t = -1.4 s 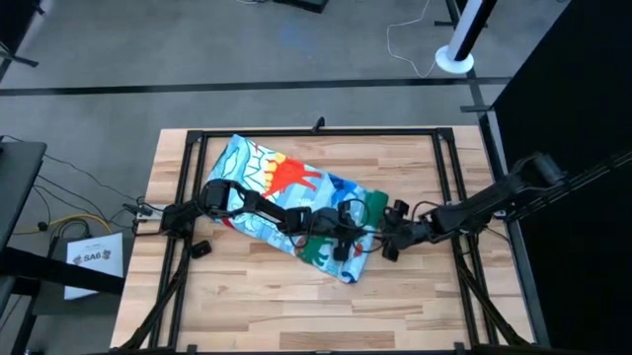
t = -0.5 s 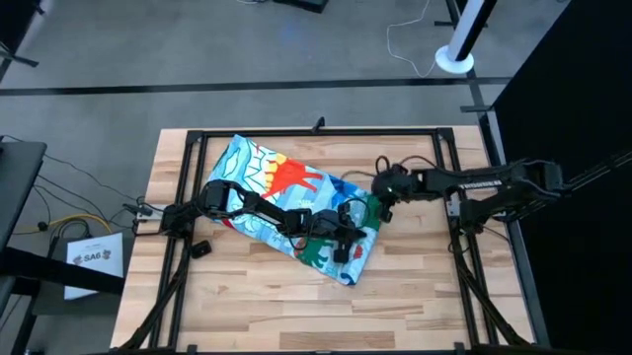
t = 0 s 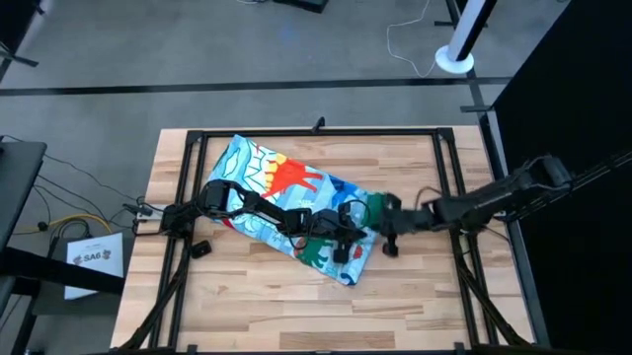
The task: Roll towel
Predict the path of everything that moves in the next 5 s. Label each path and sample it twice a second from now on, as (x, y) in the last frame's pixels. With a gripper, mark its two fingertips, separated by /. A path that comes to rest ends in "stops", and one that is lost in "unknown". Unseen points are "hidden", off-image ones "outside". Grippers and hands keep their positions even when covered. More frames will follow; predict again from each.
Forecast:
left gripper: (364, 237)/(365, 233) (364, 236)/(365, 232) (363, 235)/(364, 231) (362, 234)/(363, 230) (361, 234)/(363, 231) (363, 233)/(365, 229) (363, 228)/(364, 224) (358, 227)/(360, 222) stops
right gripper: (366, 228)/(368, 217) (364, 233)/(366, 222) (362, 238)/(364, 227) (359, 244)/(362, 232) (359, 244)/(362, 232) (359, 244)/(362, 232) (362, 243)/(364, 232) (373, 239)/(375, 232) (373, 239)/(375, 234) (366, 237)/(368, 232) (360, 234)/(362, 229)

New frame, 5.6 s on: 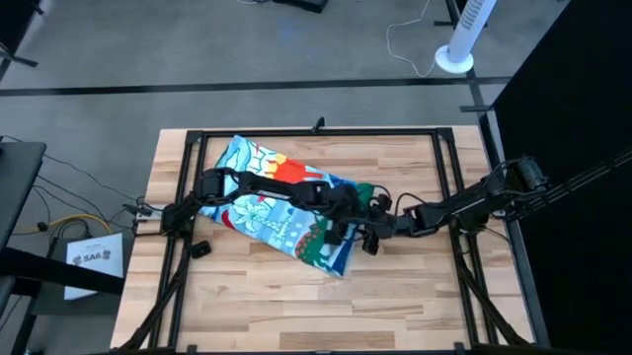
left gripper: (357, 223)/(357, 218) (355, 221)/(356, 216) (353, 219)/(354, 214) (348, 217)/(349, 212) (346, 219)/(347, 214) (335, 233)/(337, 228) (330, 244)/(333, 239) (330, 246)/(333, 241) (332, 249)/(335, 245) (335, 253)/(338, 248) (340, 255)/(343, 250)
right gripper: (354, 230)/(354, 225) (351, 228)/(352, 223) (351, 227)/(352, 222) (349, 225)/(350, 220) (345, 222)/(346, 217) (340, 222)/(341, 217) (341, 212)/(342, 205) (345, 202)/(346, 194) (355, 198)/(356, 191) (361, 200)/(364, 194) (364, 206)/(368, 201)

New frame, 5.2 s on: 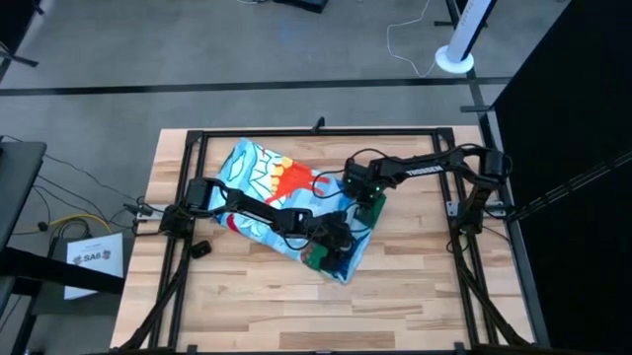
left gripper: (342, 255)/(345, 250) (343, 256)/(346, 251) (343, 256)/(346, 251) (343, 256)/(346, 251) (343, 256)/(346, 251) (344, 256)/(347, 251) (344, 256)/(347, 251) (342, 249)/(345, 244) (338, 231)/(340, 226) (333, 220)/(336, 215) (332, 220)/(335, 215)
right gripper: (365, 208)/(369, 204) (373, 198)/(378, 196) (365, 211)/(370, 208) (376, 203)/(381, 200) (360, 225)/(362, 219) (351, 237)/(353, 231) (348, 239)/(351, 233) (348, 238)/(351, 232) (348, 237)/(351, 231) (349, 237)/(353, 227) (352, 238)/(355, 227)

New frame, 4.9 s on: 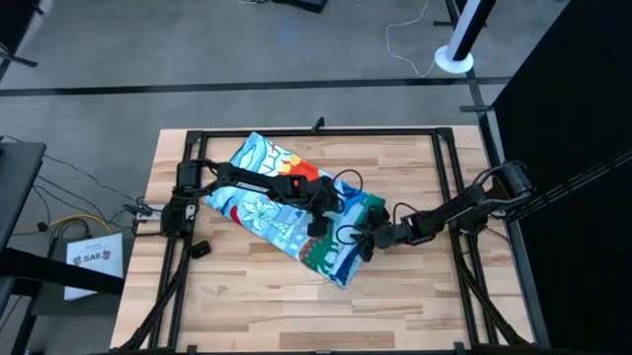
left gripper: (332, 220)/(335, 215) (331, 221)/(334, 216) (345, 256)/(348, 251) (346, 262)/(349, 257) (349, 265)/(352, 260) (351, 266)/(354, 261) (351, 266)/(354, 261) (353, 261)/(356, 254) (357, 251)/(360, 242) (357, 232)/(364, 217) (360, 237)/(368, 221)
right gripper: (351, 238)/(354, 227) (355, 241)/(358, 230) (355, 241)/(358, 230) (356, 241)/(359, 230) (362, 226)/(364, 217) (373, 212)/(374, 203) (375, 223)/(378, 213) (369, 236)/(373, 224) (362, 240)/(367, 227) stops

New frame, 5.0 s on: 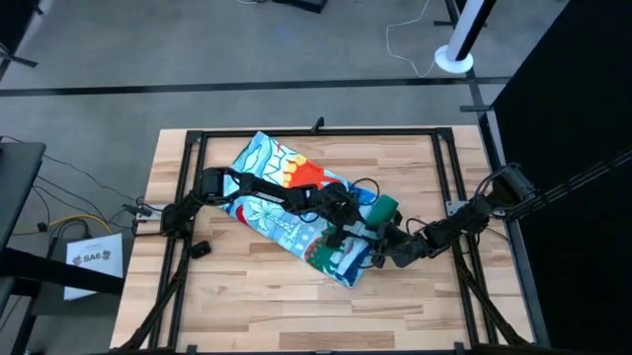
colorful dinosaur print towel: (305, 207) (305, 207) (305, 207) (305, 207) (306, 207) (306, 206) (305, 205) (303, 204) (300, 202) (297, 201) (294, 199)
left gripper: (360, 237)/(368, 221) (363, 233)/(370, 217) (365, 236)/(373, 221) (366, 242)/(373, 230) (365, 240)/(369, 232) (363, 238)/(366, 232) (362, 236)/(365, 231) (358, 234)/(361, 228) (355, 230)/(358, 224) (352, 225)/(355, 219) (348, 219)/(352, 212)
right gripper: (362, 239)/(367, 227) (362, 239)/(367, 227) (362, 239)/(367, 227) (364, 239)/(369, 227) (374, 244)/(378, 233) (380, 248)/(384, 238) (374, 246)/(377, 236) (370, 241)/(374, 230) (365, 237)/(369, 225) (360, 233)/(363, 220) (357, 227)/(360, 215)

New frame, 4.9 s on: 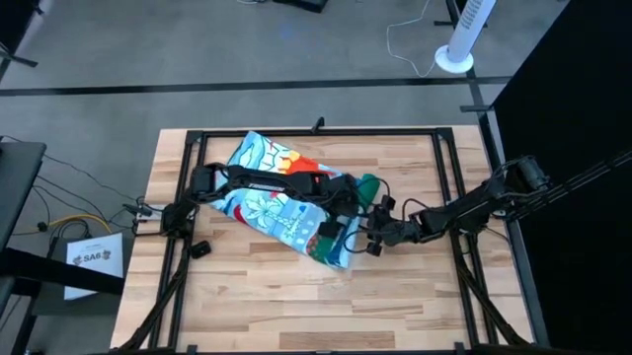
left gripper: (349, 220)/(352, 214) (347, 216)/(354, 202) (353, 219)/(359, 204) (356, 224)/(362, 210) (354, 221)/(358, 210) (357, 212)/(362, 200) (350, 224)/(356, 210) (343, 233)/(349, 218) (337, 239)/(344, 224) (335, 242)/(342, 227) (334, 243)/(340, 228)
right gripper: (357, 228)/(360, 215) (355, 226)/(358, 213) (357, 228)/(359, 215) (357, 229)/(359, 216) (355, 226)/(358, 214) (348, 221)/(352, 210) (340, 222)/(343, 211) (341, 216)/(345, 206) (346, 208)/(349, 198) (349, 203)/(351, 193) (343, 212)/(346, 202)

